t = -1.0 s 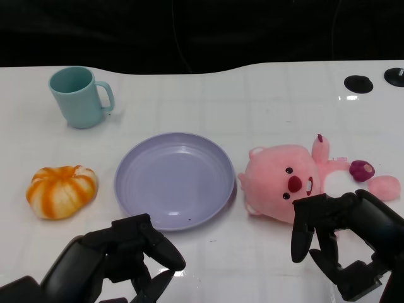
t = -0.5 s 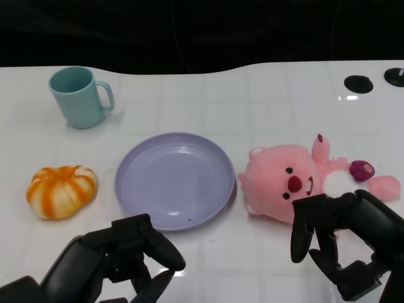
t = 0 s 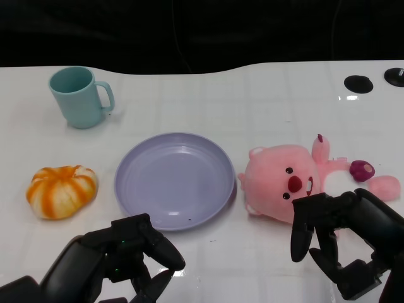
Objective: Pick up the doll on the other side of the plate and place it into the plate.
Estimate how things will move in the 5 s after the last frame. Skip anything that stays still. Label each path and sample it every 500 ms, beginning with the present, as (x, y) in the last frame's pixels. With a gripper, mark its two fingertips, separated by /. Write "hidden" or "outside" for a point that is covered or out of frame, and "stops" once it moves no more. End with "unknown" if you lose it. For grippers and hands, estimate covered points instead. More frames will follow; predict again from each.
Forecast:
pink plush doll: (309, 185) (309, 185) (309, 185) (309, 185) (307, 178) (304, 171) (300, 166) (296, 166) (292, 162) (267, 153) (243, 144)
left gripper: (172, 271)/(182, 268) (171, 270)/(181, 266) (172, 271)/(183, 268) (174, 272)/(185, 269) (174, 276)/(184, 273) (173, 280)/(183, 276) (172, 283)/(182, 279) (171, 282)/(182, 279) (171, 282)/(180, 278) (174, 287)/(183, 283) (177, 293)/(187, 289)
right gripper: (310, 249)/(295, 260) (304, 232)/(276, 213) (332, 204)/(319, 137) (335, 210)/(321, 145) (323, 199)/(315, 143) (311, 188)/(309, 141) (300, 179)/(302, 139) (297, 179)/(297, 140) (293, 173)/(294, 135) (273, 162)/(271, 124) (254, 151)/(249, 112)

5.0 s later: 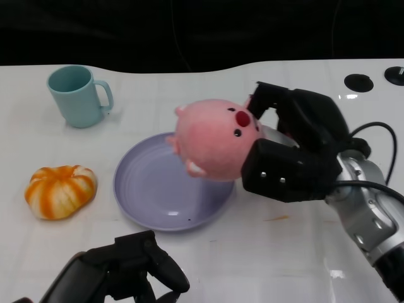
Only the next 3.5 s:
pink plush doll: (243, 144) (188, 156) (171, 175) (174, 174) stops
left gripper: (177, 293)/(187, 289) (194, 302)/(207, 299) (202, 302)/(212, 298) (204, 302)/(215, 299) (206, 302)/(217, 300) (203, 302)/(213, 299) (193, 302)/(201, 299) (184, 302)/(194, 300)
right gripper: (254, 151)/(249, 112) (199, 158)/(191, 122) (188, 175)/(171, 133) (206, 192)/(185, 143) (224, 209)/(199, 153) (272, 229)/(245, 201) (325, 259)/(306, 265) (321, 268)/(309, 277)

